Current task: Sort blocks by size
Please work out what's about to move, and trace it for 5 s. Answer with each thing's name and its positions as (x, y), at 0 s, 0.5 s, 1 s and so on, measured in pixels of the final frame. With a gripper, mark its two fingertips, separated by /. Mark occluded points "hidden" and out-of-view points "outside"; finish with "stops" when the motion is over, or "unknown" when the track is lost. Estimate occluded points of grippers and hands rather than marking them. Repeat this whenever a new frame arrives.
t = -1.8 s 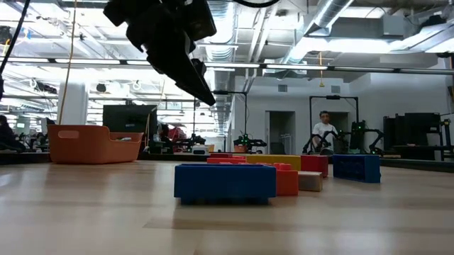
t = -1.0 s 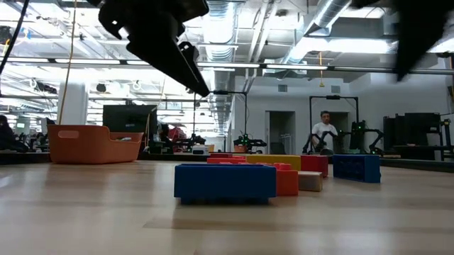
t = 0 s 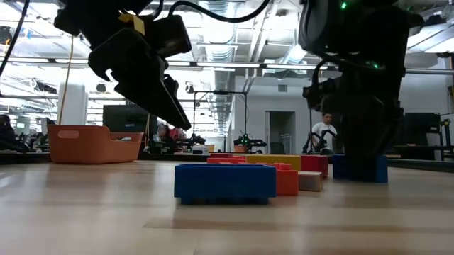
blue toy brick: (360, 169) (359, 166) (287, 94) (249, 91) (238, 87) (234, 83) (191, 96) (139, 114) (87, 132) stops
robot's left gripper: (189, 128)/(183, 126) (196, 121)/(189, 119) (225, 87)/(216, 73) (232, 77)/(226, 63) (231, 80)/(230, 71) (229, 83)/(228, 78) (202, 89)/(201, 88) (104, 95)/(106, 99) (97, 112)/(100, 119) (146, 100)/(150, 103) (157, 90)/(160, 93)
robot's right gripper: (354, 180)/(365, 176) (358, 175)/(360, 173) (277, 104)/(278, 107) (235, 102)/(237, 105) (231, 96)/(233, 100) (223, 88)/(226, 92) (256, 113)/(259, 117) (272, 115)/(276, 116) (273, 110)/(274, 113) (256, 75)/(238, 95) (206, 136)/(197, 137)

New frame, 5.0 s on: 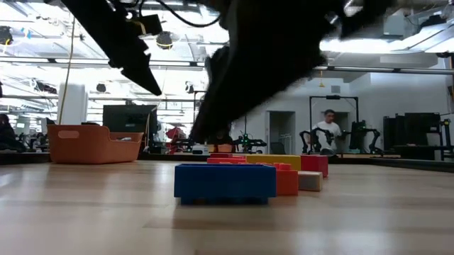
blue toy brick: (225, 183) (225, 183) (228, 183) (239, 96) (228, 85) (222, 90) (219, 91) (217, 92) (156, 88) (104, 108) hidden
orange-red toy brick: (267, 180) (267, 180) (282, 179) (281, 175) stops
plain wooden block: (301, 180) (301, 180) (301, 179) (294, 176) stops
robot's left gripper: (157, 90)/(160, 93) (140, 88)/(143, 93) (139, 85)/(142, 89) (154, 69)/(155, 71) (180, 60)/(180, 54) (204, 71)/(203, 69) (211, 80)/(210, 80) (209, 85)/(208, 84) (154, 76)/(157, 78) (102, 96)/(108, 98) (106, 97)/(118, 103)
robot's right gripper: (206, 136)/(197, 137) (215, 157)/(201, 154) (225, 200)/(206, 185) (225, 86)/(218, 87) (216, 91)/(219, 93) (204, 87)/(210, 88) (205, 89)/(210, 91) (201, 85)/(207, 90) (239, 92)/(246, 93) (240, 93)/(247, 94) (230, 86)/(222, 92)

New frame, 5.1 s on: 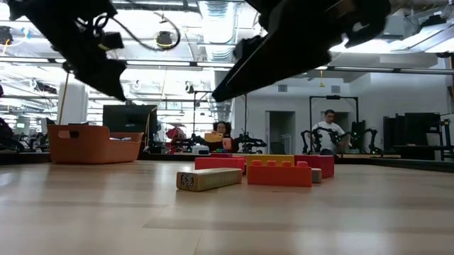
long wooden block with printed end: (209, 179) (209, 179) (210, 179) (215, 164) (233, 108) (235, 95) (237, 83) (236, 73) (227, 72) (182, 90) (115, 119)
orange-red toy brick: (279, 174) (279, 174) (280, 174) (287, 175) (302, 175) stops
robot's left gripper: (113, 92)/(125, 98) (125, 89)/(134, 91) (125, 88)/(134, 91) (125, 89)/(135, 92) (135, 86)/(142, 87) (174, 87)/(177, 84) (218, 104)/(216, 105) (236, 81)/(237, 79) (237, 79)/(238, 78) (154, 91)/(156, 93) (100, 105)/(105, 111)
robot's right gripper: (230, 90)/(215, 99) (229, 166)/(205, 153) (233, 187)/(212, 176) (232, 179)/(221, 174) (267, 110)/(260, 109) (299, 105)/(295, 105) (244, 73)/(245, 75) (241, 76)/(242, 77) (243, 76)/(244, 78) (284, 105)/(285, 104) (280, 114)/(279, 112)

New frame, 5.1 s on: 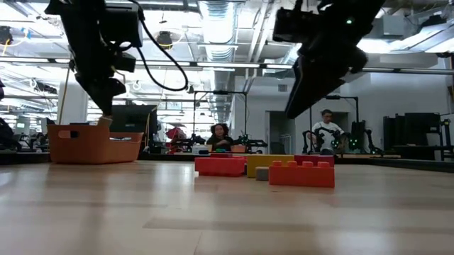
dark red block: (314, 166) (314, 166) (314, 166) (327, 166) (336, 161) (313, 129) (301, 81) (296, 26) (242, 5) (222, 6) (213, 11)
robot's left gripper: (103, 105)/(108, 112) (140, 101)/(143, 105) (144, 97)/(146, 101) (143, 97)/(145, 101) (141, 98)/(142, 102) (163, 110)/(163, 113) (174, 128)/(173, 131) (203, 97)/(202, 94) (223, 49)/(223, 40) (227, 24)/(227, 13) (226, 6)/outside
robot's right gripper: (289, 117)/(287, 114) (333, 140)/(318, 137) (343, 151)/(311, 146) (340, 181)/(307, 169) (340, 183)/(317, 175) (294, 132)/(285, 130) (279, 78)/(274, 83) (291, 16)/(287, 29) outside outside outside

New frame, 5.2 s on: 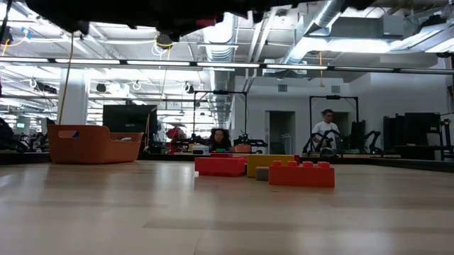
dark red block: (209, 13) (131, 71) (109, 98) hidden hidden hidden hidden hidden hidden hidden hidden
bright red toy brick: (220, 166) (220, 166) (220, 166) (220, 166) (220, 166) (220, 166) (220, 166) (208, 148) (187, 118) (137, 132) (110, 139)
robot's left gripper: (223, 18)/(225, 13) (131, 83)/(136, 85) (99, 112)/(105, 116) (103, 108)/(112, 116) (147, 108)/(153, 108) (201, 130)/(193, 135) (225, 158)/(214, 165) (210, 171)/(203, 174) (184, 119)/(182, 125) (102, 120)/(104, 126) (126, 130)/(130, 138)
robot's right gripper: outside (256, 60)/(260, 66) (249, 75)/(254, 79) (257, 55)/(261, 63) (263, 92)/(264, 99) (284, 97)/(286, 104) (298, 95)/(298, 103) (294, 90)/(295, 98) (297, 93)/(297, 100) (295, 81)/(295, 90) (287, 88)/(289, 94)

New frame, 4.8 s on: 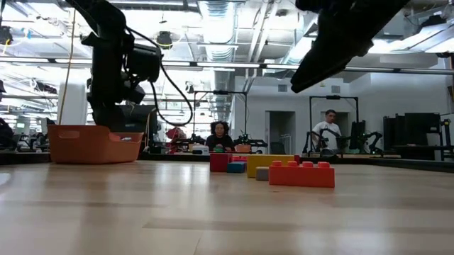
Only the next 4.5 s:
dark red block: (282, 164) (282, 164) (282, 164) (281, 164) (281, 147) (264, 149) (248, 164) (247, 164) (247, 163) (236, 135)
red arch block: (221, 162) (221, 162) (221, 162) (221, 162) (220, 162) (212, 161) (206, 161) stops
robot's left gripper: (101, 121)/(103, 132) (171, 123)/(173, 126) (185, 111)/(185, 111) (184, 111)/(183, 111) (183, 112)/(180, 113) (208, 98)/(206, 92) (207, 98)/(205, 90) (206, 99)/(205, 90) (204, 102)/(202, 94) (206, 99)/(202, 92)
robot's right gripper: (293, 83)/(293, 90) (298, 126)/(299, 123) (279, 145)/(280, 140) (271, 165)/(272, 160) (273, 153)/(274, 151) (255, 83)/(256, 87) (259, 106)/(260, 108) (250, 150)/(251, 147) (250, 176)/(251, 170) (234, 127)/(236, 128)

